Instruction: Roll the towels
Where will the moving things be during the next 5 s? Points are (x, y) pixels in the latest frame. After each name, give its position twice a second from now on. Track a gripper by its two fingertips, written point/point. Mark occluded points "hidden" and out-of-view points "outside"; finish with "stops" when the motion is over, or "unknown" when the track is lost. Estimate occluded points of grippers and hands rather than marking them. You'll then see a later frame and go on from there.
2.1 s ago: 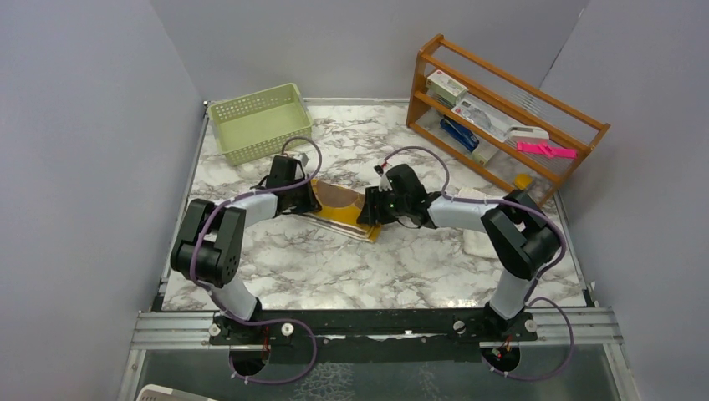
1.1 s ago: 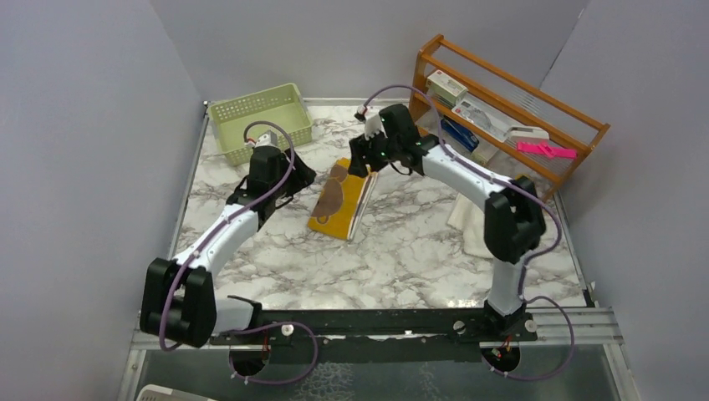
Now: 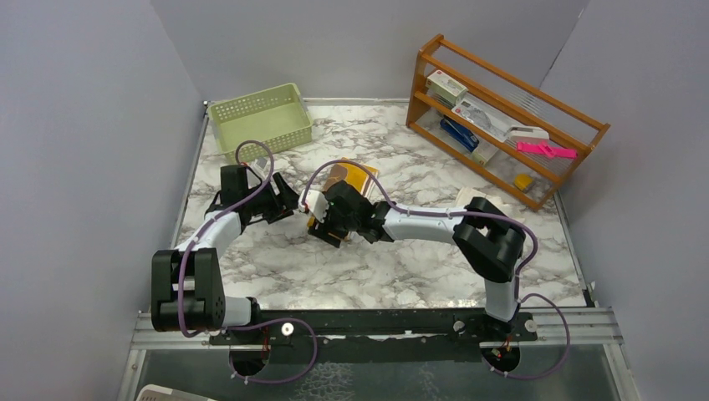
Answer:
robot's left gripper: (294, 210)/(307, 202) (292, 211)/(305, 202) (287, 214)/(301, 205) (290, 215)/(304, 207) (317, 220)/(325, 217) (329, 223)/(333, 220) (329, 225)/(334, 222) (330, 217)/(334, 215) (325, 220)/(329, 217) stops
robot's right gripper: (321, 238)/(328, 216) (324, 242)/(329, 228) (325, 239)/(326, 237) (328, 239)/(329, 238) (329, 242)/(329, 241) (333, 236)/(333, 236) (331, 232)/(332, 232) (333, 226)/(337, 226) (344, 221)/(353, 209) (336, 237)/(342, 216) (344, 234)/(349, 219)

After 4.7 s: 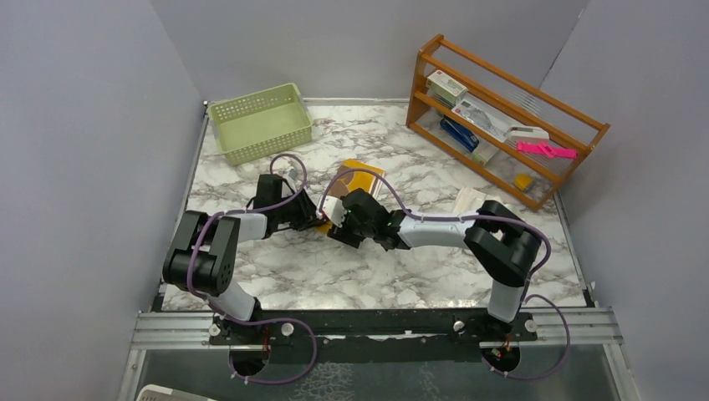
robot's left gripper: (324, 220)/(328, 218) (319, 216)/(324, 213) (299, 198)/(305, 194) (303, 203)/(310, 199) (328, 211)/(335, 208) (339, 213)/(344, 211) (339, 207)/(344, 205) stops
robot's right gripper: (342, 235)/(349, 215) (347, 230)/(348, 228) (343, 240)/(344, 238) (342, 228)/(343, 228) (353, 225)/(354, 225) (353, 224)/(354, 224) (351, 221)/(356, 224) (361, 204)/(371, 199) (348, 223)/(355, 206) (351, 232)/(355, 217) (346, 220)/(347, 219)

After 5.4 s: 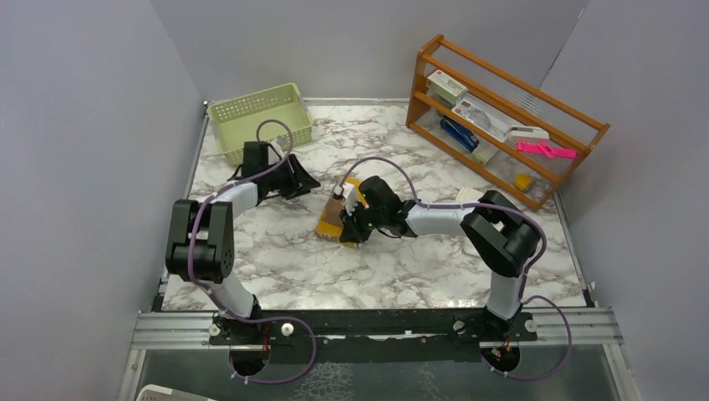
robot's left gripper: (312, 190)/(321, 184) (320, 201)/(329, 199) (329, 225)/(337, 222) (334, 225)/(342, 222) (335, 225)/(342, 222) (336, 225)/(344, 223) (336, 225)/(344, 223) (337, 225)/(344, 222) (327, 210)/(337, 207) (322, 205)/(334, 203) (324, 215)/(335, 212)
robot's right gripper: (341, 238)/(342, 237) (344, 237)/(345, 237) (346, 237)/(347, 238) (345, 235)/(346, 236) (348, 222)/(356, 223) (360, 217)/(370, 205) (348, 244)/(350, 222) (351, 238)/(351, 235) (347, 241)/(348, 239) (346, 218)/(348, 217) (352, 230)/(353, 230)

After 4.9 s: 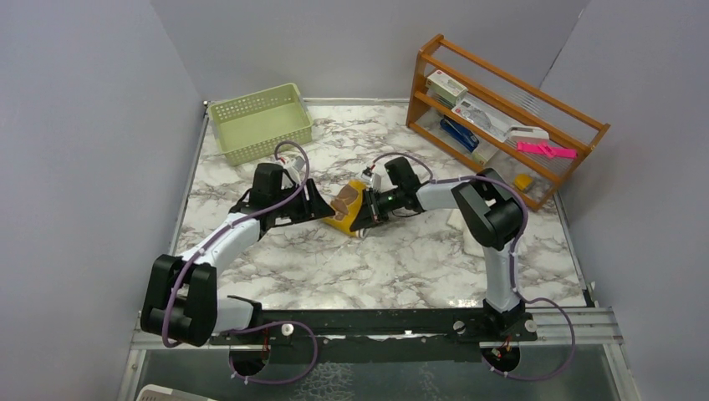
yellow and brown towel: (351, 208) (353, 210) (358, 207) (363, 206) (364, 205) (364, 203) (352, 211) (346, 234) (352, 236) (354, 235) (358, 235)
robot's left gripper: (323, 214)/(334, 212) (332, 216)/(342, 212) (336, 213)/(345, 209) (335, 213)/(345, 209) (335, 212)/(345, 209) (335, 210)/(345, 207) (306, 199)/(320, 195) (305, 207)/(319, 204) (327, 217)/(339, 214) (335, 214)/(347, 212) (334, 237)/(346, 234)
robot's right gripper: (352, 229)/(353, 230) (353, 231)/(354, 232) (352, 221)/(364, 222) (353, 234)/(368, 210) (353, 237)/(361, 213) (349, 232)/(352, 224) (341, 236)/(343, 232) (349, 249)/(351, 249) (356, 253)/(357, 254) stops

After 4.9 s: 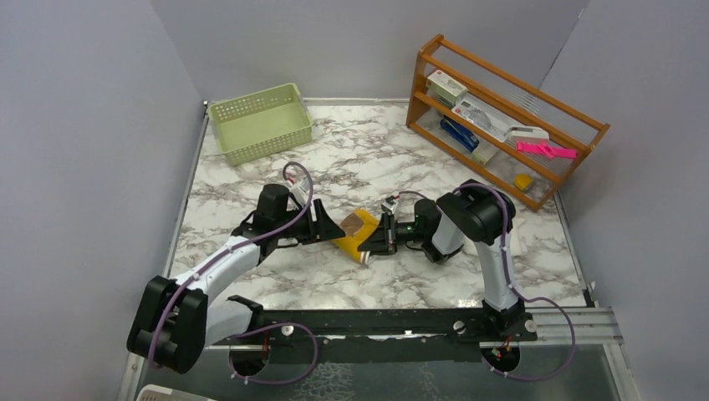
yellow and brown towel: (358, 235) (361, 235) (361, 235) (359, 235) (359, 235) (359, 235) (361, 234) (363, 233) (363, 233) (366, 230) (370, 225)
robot's left gripper: (334, 236)/(345, 233) (339, 236)/(350, 232) (343, 235)/(353, 233) (345, 228)/(355, 226) (354, 226)/(362, 223) (353, 234)/(359, 232) (355, 232)/(360, 231) (352, 232)/(357, 232) (349, 226)/(353, 225) (355, 237)/(357, 236) (359, 231)/(362, 231)
robot's right gripper: (359, 249)/(360, 251) (360, 250)/(361, 251) (361, 250)/(361, 252) (361, 251)/(362, 253) (362, 251)/(363, 252) (363, 250)/(364, 252) (370, 246)/(372, 248) (373, 245)/(374, 247) (374, 245)/(376, 247) (374, 244)/(377, 247) (388, 215)/(403, 212)

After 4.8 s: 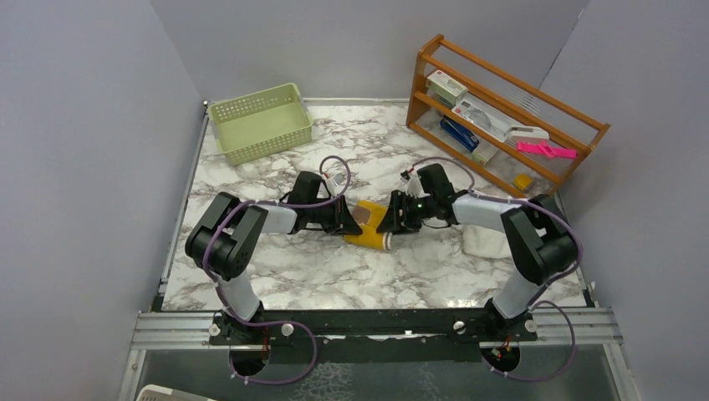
yellow and brown towel: (370, 225) (370, 225) (370, 224) (368, 223) (365, 225) (364, 238) (366, 243) stops
robot's left gripper: (358, 231)/(361, 231) (360, 231)/(362, 230) (360, 231)/(362, 230) (359, 230)/(362, 230) (354, 227)/(356, 227) (334, 203)/(336, 203) (328, 210)/(333, 209) (351, 218)/(357, 216) (371, 232)/(373, 232) (372, 231)/(374, 231) (367, 212)/(371, 212)
robot's right gripper: (379, 229)/(389, 232) (381, 240)/(398, 210) (371, 253)/(373, 223) (371, 243)/(372, 234) (365, 238)/(367, 236) (355, 247)/(357, 246) (365, 247)/(367, 247) (373, 249)/(374, 250) stops

